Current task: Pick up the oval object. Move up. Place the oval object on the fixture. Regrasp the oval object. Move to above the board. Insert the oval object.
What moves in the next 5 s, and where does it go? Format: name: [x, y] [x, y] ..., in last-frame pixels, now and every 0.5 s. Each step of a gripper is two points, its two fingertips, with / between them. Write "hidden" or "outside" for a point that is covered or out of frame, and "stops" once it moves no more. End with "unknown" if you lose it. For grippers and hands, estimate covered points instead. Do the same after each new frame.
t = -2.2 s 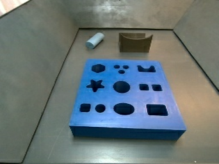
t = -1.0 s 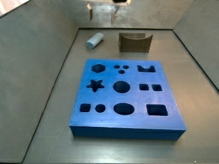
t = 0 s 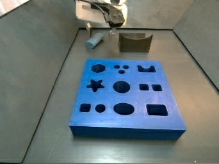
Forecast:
light blue oval peg: [95, 40] [95, 40] [96, 41] [96, 39] [95, 38] [95, 36] [94, 26] [93, 12] [93, 1] [105, 1] [117, 1]
gripper: [110, 41]/[92, 37] [107, 44]/[90, 40] [102, 43]/[94, 41] [101, 43]/[94, 41] [101, 43]/[93, 41] [101, 38]/[93, 36] [101, 27]/[93, 26] [101, 13]/[92, 12] [101, 0]/outside outside outside

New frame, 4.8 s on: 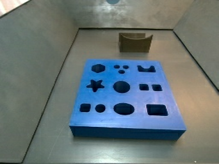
light blue oval peg: [113, 0] [123, 1] [133, 2] [139, 3] [138, 6] [138, 16] [137, 33] [137, 36] [137, 37] [136, 37] [135, 38]
gripper: outside outside [138, 4]/[127, 5] [145, 5]/[134, 5] [145, 4]/[134, 5] [143, 19]/[133, 19] [141, 36]/[132, 36] [141, 39]/[132, 39] [149, 32]/[129, 32] [153, 14]/[130, 14] [157, 1]/outside

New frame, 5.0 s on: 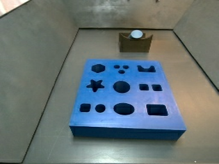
light blue oval peg: [135, 38] [135, 38] [135, 38] [135, 38] [135, 38] [135, 38] [135, 38] [135, 38] hidden hidden [134, 24]
gripper: [157, 1]/outside [157, 1]/outside [156, 1]/outside outside outside outside [151, 2]/[127, 1] [146, 20]/[125, 19] [144, 32]/[124, 32] [145, 36]/[125, 37] [139, 34]/[130, 34]

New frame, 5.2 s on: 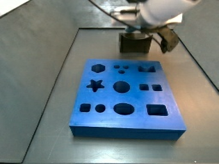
light blue oval peg: [134, 24] [133, 9] [132, 1] hidden hidden hidden hidden hidden hidden [131, 40] [130, 71]
gripper: [139, 27]/[130, 27] [138, 11]/[129, 11] outside outside outside outside outside outside outside [145, 40]/[122, 41] [141, 68]/[120, 70]

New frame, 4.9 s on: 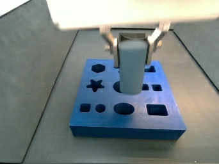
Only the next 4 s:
light blue oval peg: [132, 67] [122, 86] [123, 91] [130, 92] [127, 91] [120, 92] [119, 96] [126, 102] [130, 101]
blue board with shaped holes: [125, 97] [125, 97] [125, 97] [125, 97] [125, 96] [123, 94] [121, 92] [127, 93] [130, 92]
gripper: [143, 64]/[122, 65] [133, 80]/[113, 81] [132, 87]/[112, 88] [142, 88]/[123, 89] [139, 87]/[119, 88] [127, 88]/[109, 88] [128, 94]/[111, 95] [136, 99]/[120, 101] [138, 98]/[122, 100]

